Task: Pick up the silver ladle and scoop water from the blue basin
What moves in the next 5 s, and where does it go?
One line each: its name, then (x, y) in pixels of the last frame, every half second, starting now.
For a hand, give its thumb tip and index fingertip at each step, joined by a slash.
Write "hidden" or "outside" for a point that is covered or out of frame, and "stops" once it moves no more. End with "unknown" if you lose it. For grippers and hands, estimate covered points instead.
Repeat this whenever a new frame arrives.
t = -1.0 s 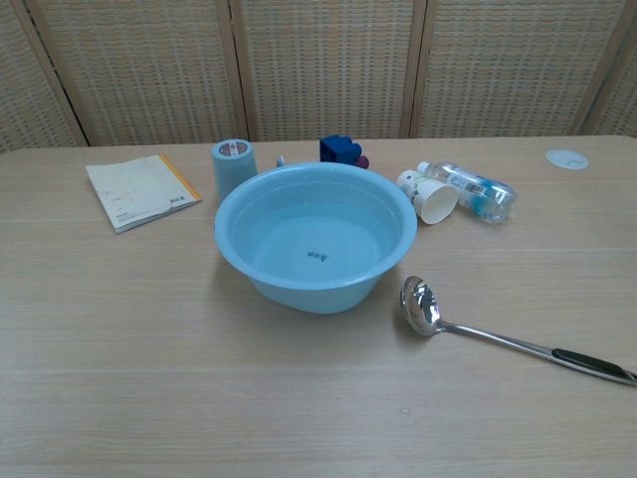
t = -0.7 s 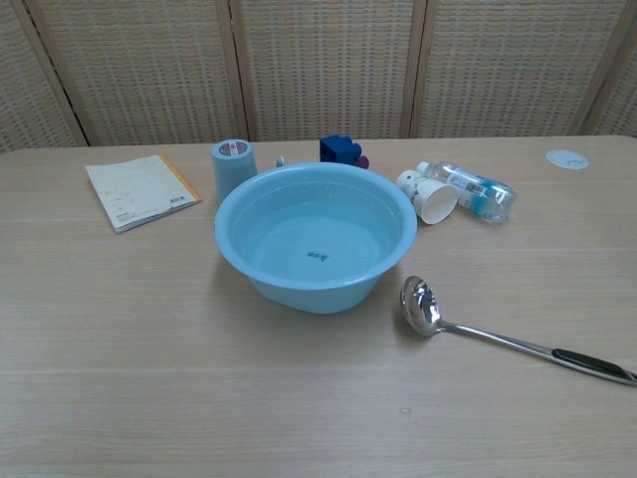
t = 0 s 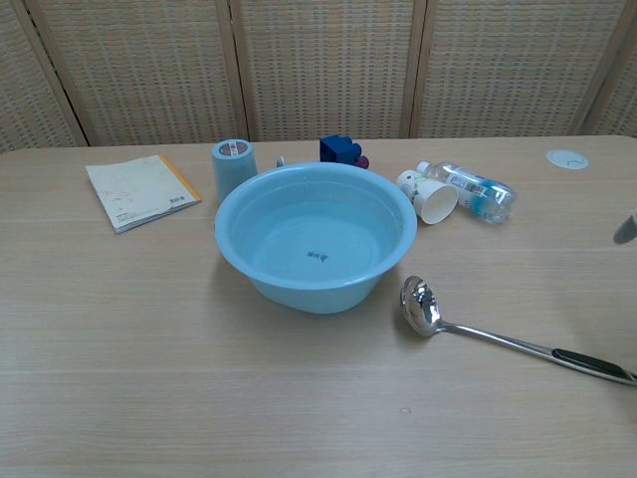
silver ladle: (512, 341) (512, 341) (512, 341) (512, 341) (512, 342) (514, 345) (517, 353) (528, 360) (546, 334) (497, 226) (433, 158)
robot hand: (635, 294)/(616, 241) (583, 352)/(567, 304) (562, 368)/(551, 331) (556, 371)/(546, 342) (558, 372)/(551, 349) (568, 372)/(562, 353) (576, 370)/(568, 352) (602, 360)/(588, 341) (631, 330)/(613, 311) (583, 223)/(568, 205) (505, 151)/(494, 138)

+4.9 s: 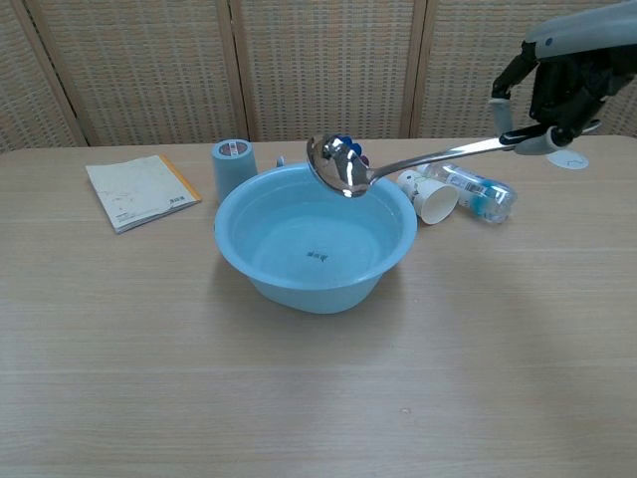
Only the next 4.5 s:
silver ladle: (442, 155) (385, 171) (376, 182) (377, 178) (373, 195) (363, 225) (367, 219) (376, 183) (384, 152) (389, 137)
robot hand: (517, 149)/(506, 135) (441, 161)/(436, 150) (424, 170)/(419, 160) (423, 162)/(417, 152) (419, 177)/(413, 167) (412, 201)/(404, 191) (415, 197)/(410, 186) (425, 165)/(423, 153) (433, 131)/(431, 119) (438, 115)/(435, 102)

